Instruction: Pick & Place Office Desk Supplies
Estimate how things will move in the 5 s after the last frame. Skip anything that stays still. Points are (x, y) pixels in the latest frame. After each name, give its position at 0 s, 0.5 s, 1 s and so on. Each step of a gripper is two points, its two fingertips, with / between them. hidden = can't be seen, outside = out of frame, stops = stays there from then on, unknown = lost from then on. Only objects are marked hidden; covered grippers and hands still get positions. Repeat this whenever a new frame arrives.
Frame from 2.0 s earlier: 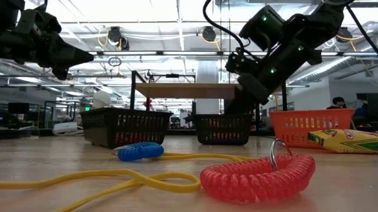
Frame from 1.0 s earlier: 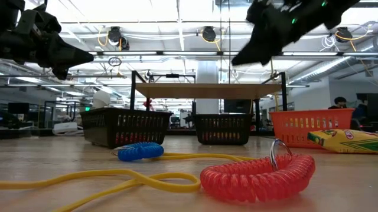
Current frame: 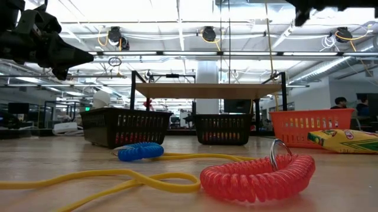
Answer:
robot's right gripper: outside (292, 17)/(292, 17) (293, 41)/(293, 41) (293, 46)/(293, 46) (293, 57)/(292, 58) (293, 61)/(292, 62) (309, 47)/(308, 48) outside outside outside outside

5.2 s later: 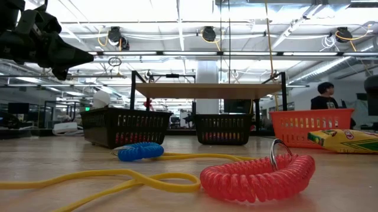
yellow crayon pack: hidden hidden hidden hidden (312, 11) (307, 31) (309, 54) (311, 77) (311, 107) (316, 121) (326, 124)
orange plastic basket: (312, 128) (312, 128) (312, 128) (312, 128) (312, 128) (312, 128) (312, 128) (312, 128) (312, 128) (318, 128) (328, 128)
robot's right gripper: outside outside outside outside (311, 16)/(305, 22) (301, 19)/(297, 25) (287, 22)/(285, 26) (309, 84)/(307, 87) (310, 118)/(309, 119) (314, 130)/(313, 130) (323, 118)/(316, 121)

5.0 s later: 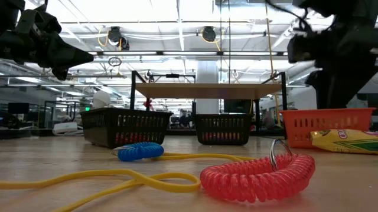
robot's left gripper: (93, 59)/(92, 58) (93, 60)/(92, 58) (93, 60)/(92, 59) (93, 59)/(92, 58) (93, 60)/(92, 59) (92, 59)/(92, 58) (92, 61)/(92, 60) (99, 76)/(99, 76) (116, 44)/(116, 44) (163, 5)/(163, 4) (208, 65)/(209, 52)
robot's right gripper: (323, 118)/(316, 121) (292, 27)/(284, 40) outside/(282, 0) (288, 30)/(288, 30) (290, 47)/(290, 47) (289, 52)/(289, 53) (289, 52)/(289, 52) (287, 57)/(287, 57) (287, 55)/(287, 55) (288, 54)/(287, 54) (288, 62)/(287, 62)

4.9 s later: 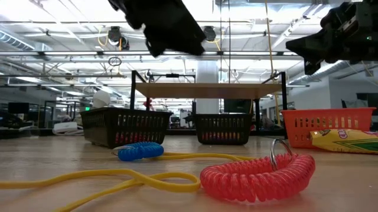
yellow shoelace: (200, 157) (200, 157) (200, 157) (201, 157) (204, 136) (202, 84) (175, 37) (129, 21) (93, 36) (84, 58) (82, 51)
blue coil keychain: (139, 151) (139, 151) (139, 151) (141, 151) (144, 152) (147, 154) stops
robot's left gripper: (200, 50)/(200, 39) (208, 121)/(209, 119) (192, 155)/(191, 161) (187, 173)/(186, 179) (194, 149)/(194, 149) (209, 32)/(209, 32) outside outside outside (83, 22)/(83, 22) (80, 30)/(80, 30)
robot's right gripper: (288, 61)/(287, 61) (288, 62)/(287, 62) (287, 61)/(287, 61) (289, 58)/(289, 58) (292, 54)/(292, 54) (291, 56)/(291, 56) (291, 56)/(291, 56) (291, 54)/(291, 54) (288, 53)/(288, 54) (288, 50)/(288, 50) (288, 49)/(288, 50)

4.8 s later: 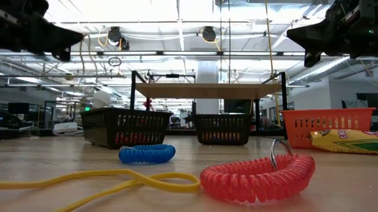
yellow shoelace: (87, 68) (76, 33) (101, 19) (129, 58) (133, 87) (129, 104) (126, 120) (125, 121) (126, 128) stops
robot's left gripper: (82, 36)/(82, 36) (79, 0)/(79, 0) outside (129, 22)/(129, 22) (136, 68)/(136, 68) (124, 100)/(124, 100) (125, 100)/(125, 100) (124, 100)/(124, 100) (128, 95)/(122, 95) (119, 1)/(118, 1) (101, 5)/(101, 5)

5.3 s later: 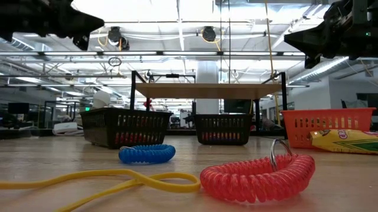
robot's left gripper: (104, 23)/(104, 23) (98, 55)/(98, 55) (97, 65)/(97, 65) (96, 72)/(96, 72) (99, 77)/(98, 77) (100, 75)/(99, 75) (101, 74)/(100, 73) (101, 74)/(100, 73) (105, 65)/(105, 64) (104, 72)/(104, 71) (106, 61)/(106, 60)
robot's right gripper: (286, 54)/(286, 54) (286, 54)/(286, 54) (284, 57)/(284, 57) (284, 58)/(284, 58) (283, 55)/(283, 56) (281, 62)/(281, 62) (266, 33)/(266, 33) (250, 3)/(246, 13) outside/(247, 21) (273, 63)/(234, 82) (287, 158)/(228, 138)

